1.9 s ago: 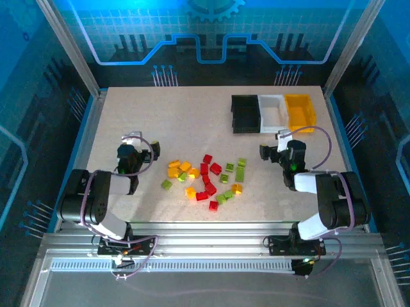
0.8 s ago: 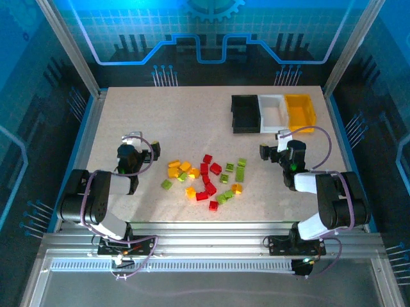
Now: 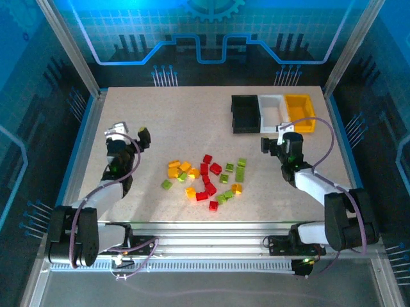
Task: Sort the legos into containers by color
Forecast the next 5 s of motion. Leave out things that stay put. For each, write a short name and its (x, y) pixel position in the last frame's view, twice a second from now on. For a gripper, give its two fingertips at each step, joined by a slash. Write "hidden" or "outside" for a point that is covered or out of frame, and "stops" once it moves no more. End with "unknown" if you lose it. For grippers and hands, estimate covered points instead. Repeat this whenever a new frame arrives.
black bin: (245, 114) (245, 114) (245, 114) (244, 114) (231, 117) (219, 120) (199, 128) (184, 134) (181, 136) stops
white bin: (273, 114) (273, 114) (273, 114) (271, 114) (259, 117) (247, 120) (227, 127) (213, 134) stops
yellow bin: (300, 113) (300, 113) (300, 113) (298, 114) (286, 116) (274, 119) (255, 126) (241, 134) stops
robot's left gripper: (119, 134)/(141, 128) (112, 139)/(122, 122) (134, 133)/(144, 116) (156, 147)/(169, 133) (163, 150)/(176, 136) (160, 150)/(173, 136) (153, 153)/(167, 140) (150, 158)/(164, 144) stops
robot's right gripper: (267, 137)/(290, 136) (290, 130)/(311, 142) (277, 114)/(294, 121) (256, 111)/(269, 114) (257, 116)/(263, 118) (239, 120)/(243, 121) (204, 134)/(208, 134) (197, 138)/(201, 138) (194, 140)/(198, 140) (194, 140)/(198, 140) (189, 137)/(201, 136)

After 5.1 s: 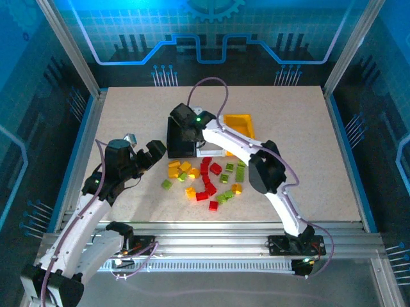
green lego brick: (242, 162) (242, 162) hidden hidden hidden hidden hidden hidden hidden (237, 145) hidden
yellow lego brick: (190, 193) (190, 193) (190, 193) (190, 193) (190, 193) (190, 193) (190, 193) (190, 193) (190, 193) (189, 191) (181, 170)
robot's left gripper: (149, 160)/(164, 147) (150, 158)/(164, 145) (153, 161)/(167, 147) (153, 161)/(167, 147) (153, 163)/(167, 149) (152, 168)/(166, 154) (155, 165)/(170, 153) (179, 183)/(195, 182) (184, 189)/(197, 189) (187, 190)/(194, 189) (174, 161)/(181, 159)
robot's right gripper: (188, 134)/(202, 134) (219, 148)/(237, 148) (236, 157)/(251, 161) (239, 159)/(249, 161) (242, 154)/(248, 155) (235, 127)/(244, 129) (231, 118)/(246, 120) (232, 141)/(246, 140) (233, 146)/(246, 144) stops

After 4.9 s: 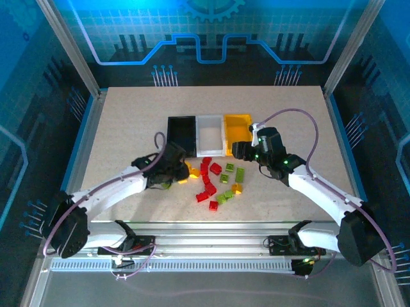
yellow lego brick: (182, 178) (176, 137) (183, 134) hidden hidden hidden (186, 130) stops
red lego brick: (210, 189) (210, 189) (210, 189) (210, 189) hidden hidden hidden (209, 136) (208, 137) stops
robot's left gripper: (178, 174)/(185, 172) (170, 134)/(176, 131) (171, 130)/(181, 127) (169, 138)/(190, 129) (159, 165)/(179, 157) (159, 167)/(179, 158) (160, 167)/(180, 158) (161, 173)/(180, 165) stops
robot's right gripper: (235, 145)/(249, 144) (237, 150)/(251, 149) (238, 158)/(253, 158) (210, 179)/(223, 174) (206, 186)/(215, 181) (205, 189)/(214, 184) (207, 158)/(213, 156) (207, 131)/(213, 130) (205, 129)/(219, 127) (231, 162)/(247, 162) (235, 174)/(250, 174)

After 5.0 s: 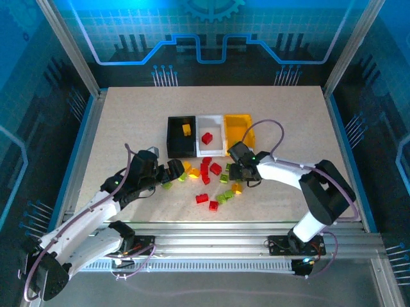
long green lego brick: (240, 175) (245, 174) (239, 149) (234, 136) (233, 134) hidden (234, 133) hidden hidden hidden hidden
green lego brick: (167, 185) (167, 185) (167, 185) (167, 185) (167, 185) hidden hidden hidden hidden hidden (245, 139)
robot's left gripper: (162, 175)/(181, 167) (162, 175)/(181, 167) (162, 175)/(181, 167) (159, 178)/(178, 169) (156, 181)/(173, 174) (158, 186)/(174, 182) (161, 185)/(170, 182) (172, 175)/(180, 173) (226, 136)/(234, 135) (232, 129)/(249, 128) (214, 133)/(235, 129)
robot's right gripper: (235, 174)/(250, 174) (242, 172)/(248, 172) (238, 139)/(244, 139) (233, 130)/(243, 130) (230, 127)/(244, 127) (231, 143)/(244, 143) (232, 140)/(244, 140) (239, 144)/(252, 145) (255, 157)/(269, 159) (256, 160)/(270, 162) (242, 171)/(257, 171)

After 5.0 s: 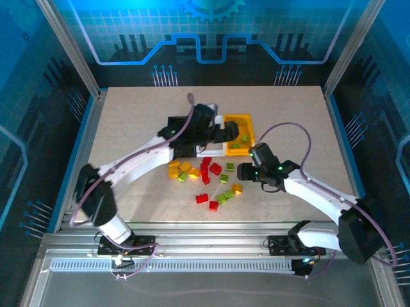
green lego brick: (230, 167) hidden hidden hidden hidden (231, 136) stops
robot's left gripper: (214, 133)/(235, 130) (180, 171)/(200, 167) (173, 174)/(193, 169) (172, 174)/(192, 169) (170, 177)/(190, 172) (175, 181)/(195, 178) (197, 182)/(211, 182) (200, 180)/(209, 180) (201, 183)/(206, 183) (205, 159)/(210, 159) (209, 133)/(215, 132)
robot's right gripper: (241, 171)/(257, 172) (226, 165)/(240, 166) (227, 164)/(236, 164) (232, 163)/(239, 163) (238, 129)/(246, 130) (234, 128)/(247, 130) (240, 143)/(254, 144) (244, 140)/(258, 142) (245, 142)/(259, 144) (246, 146)/(260, 148) (248, 149)/(262, 151)

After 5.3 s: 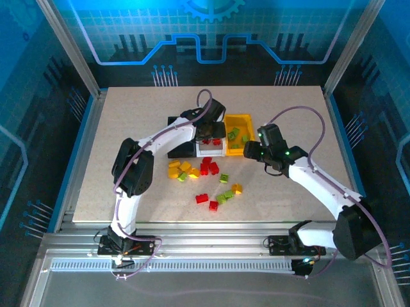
long red lego brick: (202, 198) (202, 198) (202, 198) hidden (203, 193) (204, 192) hidden hidden hidden hidden (211, 142)
robot's left gripper: (205, 135)/(219, 133) (199, 155)/(221, 154) (192, 201)/(212, 199) (203, 203)/(221, 201) (201, 187)/(216, 185) (197, 188)/(212, 191) (200, 188)/(206, 190) (204, 145)/(210, 144) (204, 132)/(219, 131) (202, 133)/(225, 131) (183, 172)/(204, 169)
robot's right gripper: (249, 149)/(263, 151) (249, 151)/(263, 154) (249, 155)/(263, 158) (249, 155)/(263, 159) (249, 156)/(263, 159) (250, 157)/(264, 160) (251, 157)/(265, 161) (251, 158)/(265, 161) (252, 159)/(266, 162) (245, 167)/(260, 169) (226, 184)/(240, 180)

